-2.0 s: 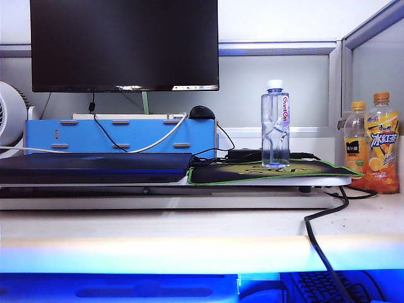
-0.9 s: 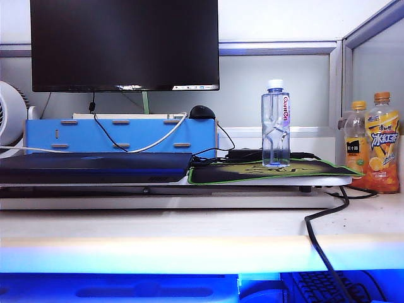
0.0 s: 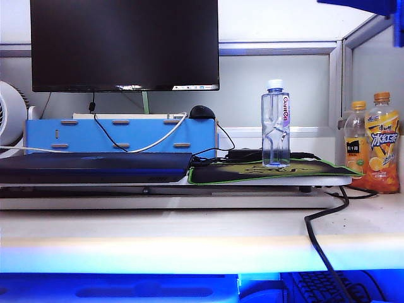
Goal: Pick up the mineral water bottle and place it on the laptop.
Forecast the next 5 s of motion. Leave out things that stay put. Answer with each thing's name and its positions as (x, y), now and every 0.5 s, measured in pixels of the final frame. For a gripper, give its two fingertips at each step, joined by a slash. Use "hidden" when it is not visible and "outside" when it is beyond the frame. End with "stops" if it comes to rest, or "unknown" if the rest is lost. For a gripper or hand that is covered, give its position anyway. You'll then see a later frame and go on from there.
clear mineral water bottle: (275, 124) (275, 124) (275, 124) (275, 124) (275, 124) (275, 124) (275, 124) (275, 124) (275, 124) (268, 111) (241, 74)
robot's right gripper: outside (289, 15)/(319, 43) (280, 86)/(318, 87) (260, 98)/(294, 98) (257, 106)/(290, 103) (261, 119)/(293, 117) (261, 111)/(293, 109) (257, 109)/(288, 106) (266, 112)/(281, 111) (260, 107)/(274, 107) (234, 51)/(248, 54)

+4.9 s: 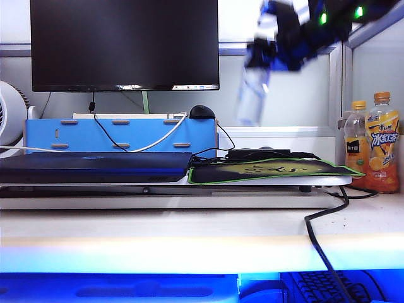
clear mineral water bottle: (256, 83) (202, 53) (166, 52) (141, 84) (129, 104) (126, 108) stops
robot's right gripper: (247, 68)/(260, 70) (193, 30)/(206, 36) (161, 27)/(175, 34) (130, 63)/(146, 69) (118, 86)/(134, 91) (115, 91)/(132, 96) (100, 85)/(134, 94) (120, 24)/(155, 36) outside outside outside

